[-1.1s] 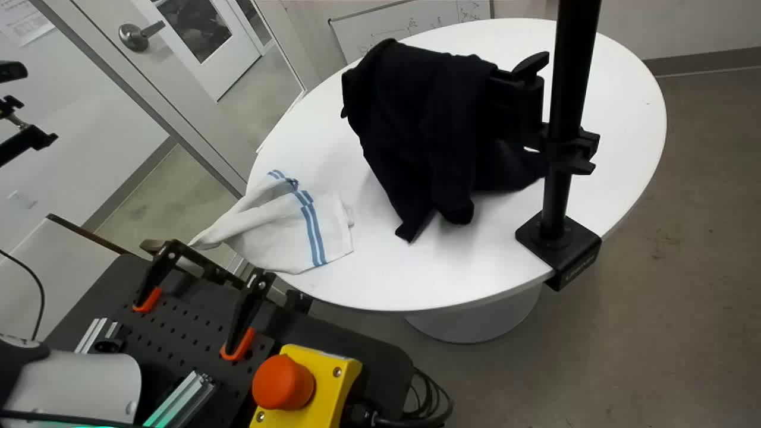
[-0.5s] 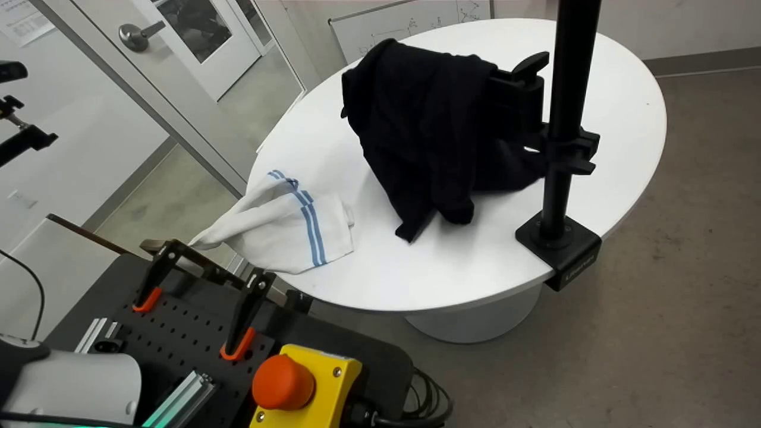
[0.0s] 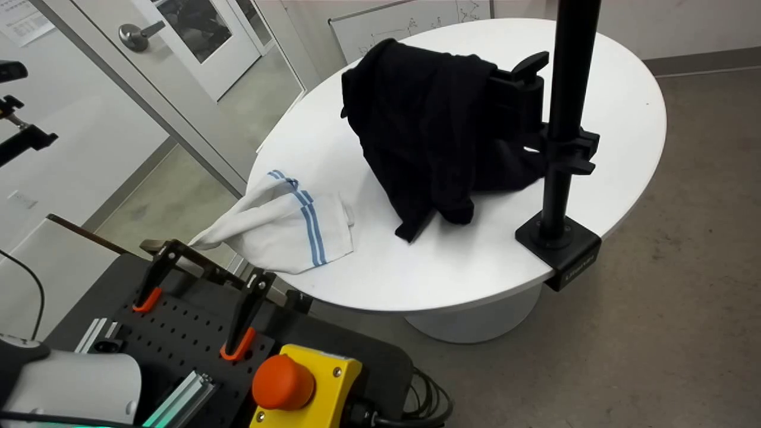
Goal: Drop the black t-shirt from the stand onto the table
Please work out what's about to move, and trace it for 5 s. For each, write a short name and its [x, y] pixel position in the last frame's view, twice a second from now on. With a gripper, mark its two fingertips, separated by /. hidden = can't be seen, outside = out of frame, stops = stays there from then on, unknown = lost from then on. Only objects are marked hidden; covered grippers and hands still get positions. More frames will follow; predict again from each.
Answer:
black t-shirt: [430, 131] [430, 131] [430, 131] [430, 130] [429, 129] [428, 128] [413, 104] [380, 72] [320, 66] [323, 77] [330, 93]
black robot gripper: outside outside [360, 39]/[408, 34] [365, 42]/[400, 39] [370, 46]/[392, 44] [375, 50]/[383, 48] [376, 13]/[383, 12] outside outside outside outside

